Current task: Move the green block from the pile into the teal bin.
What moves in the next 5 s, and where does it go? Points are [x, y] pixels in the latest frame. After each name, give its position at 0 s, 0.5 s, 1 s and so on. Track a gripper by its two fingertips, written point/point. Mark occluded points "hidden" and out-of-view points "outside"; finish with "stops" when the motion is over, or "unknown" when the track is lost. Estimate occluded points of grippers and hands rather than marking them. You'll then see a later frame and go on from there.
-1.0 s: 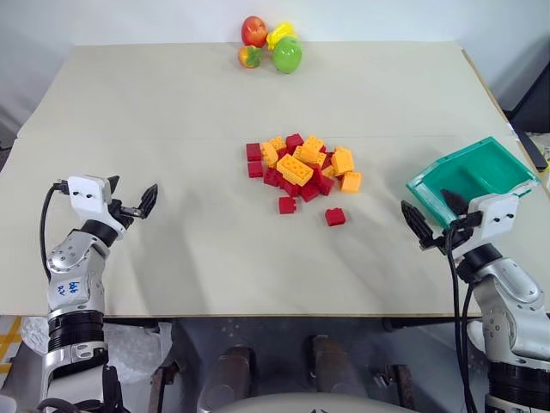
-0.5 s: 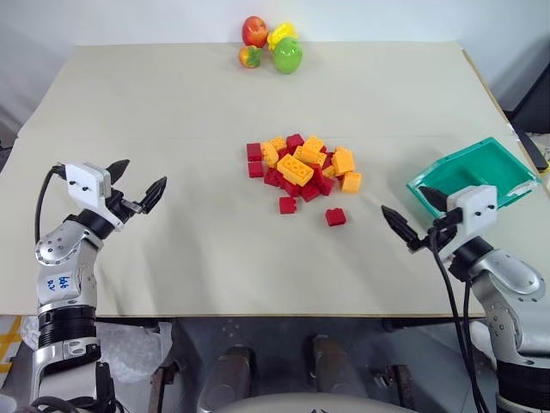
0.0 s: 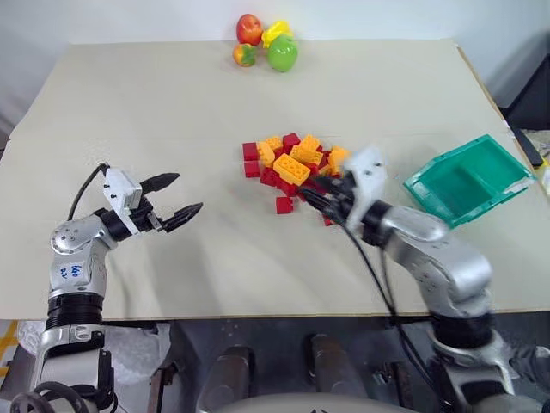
green block: hidden hidden hidden [294, 153] [285, 158] [279, 171] [280, 175] [280, 175] [278, 174] [278, 174] [284, 176]
long yellow block: [291, 169] hidden hidden [290, 171] [286, 177] [289, 190] [293, 193] [293, 193] [291, 193] [291, 193] [302, 193]
small yellow block: [310, 144] [305, 137] [334, 124] [351, 118] [352, 119] [365, 121] [371, 121] hidden [367, 120] stops
left gripper: [180, 175]/[203, 203] [186, 174]/[206, 204] [186, 170]/[207, 201] [188, 169]/[210, 198] [188, 169]/[210, 199] [188, 172]/[210, 201] [189, 179]/[206, 211] [187, 180]/[204, 213] [187, 182]/[204, 215] [181, 183]/[200, 218] [181, 178]/[200, 213]
right gripper: [298, 189]/[315, 176] [264, 168]/[285, 158] [279, 161]/[307, 152] [296, 162]/[326, 152] [293, 169]/[318, 159] [297, 180]/[317, 166] [353, 194]/[362, 169] [307, 191]/[318, 152] [253, 182]/[266, 155] [262, 182]/[273, 158] [272, 184]/[284, 166]

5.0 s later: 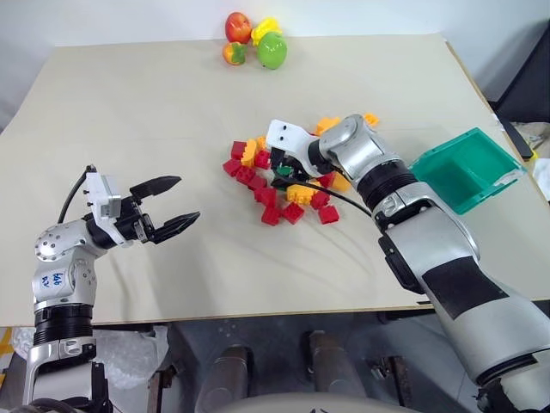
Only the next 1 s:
green block: [284, 176] [336, 140] [459, 146]
left gripper: [181, 178]/[200, 213] [219, 176]/[232, 214] [266, 166]/[276, 206]
right gripper: [272, 184]/[284, 166] [321, 149]/[330, 126] [438, 157]/[463, 145]

